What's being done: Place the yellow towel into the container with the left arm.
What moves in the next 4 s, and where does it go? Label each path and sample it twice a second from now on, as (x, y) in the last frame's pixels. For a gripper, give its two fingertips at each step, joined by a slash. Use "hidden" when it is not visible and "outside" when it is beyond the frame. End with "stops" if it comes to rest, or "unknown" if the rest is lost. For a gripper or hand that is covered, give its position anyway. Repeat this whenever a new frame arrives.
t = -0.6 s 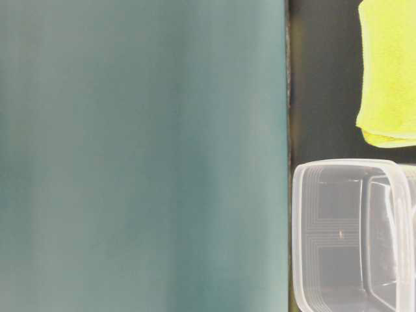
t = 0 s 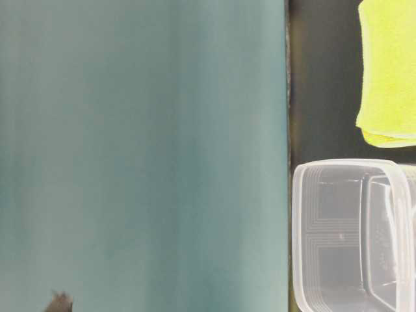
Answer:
yellow towel: (389, 73) (389, 73) (389, 73) (390, 73) (396, 71) (401, 69) (353, 125) (304, 181) (255, 237)
gripper: outside outside outside (326, 38)/(316, 55) (371, 29)/(366, 45) (415, 20)/(415, 36) (356, 97)/(357, 111) (296, 174)/(298, 186) (237, 250)/(240, 261)

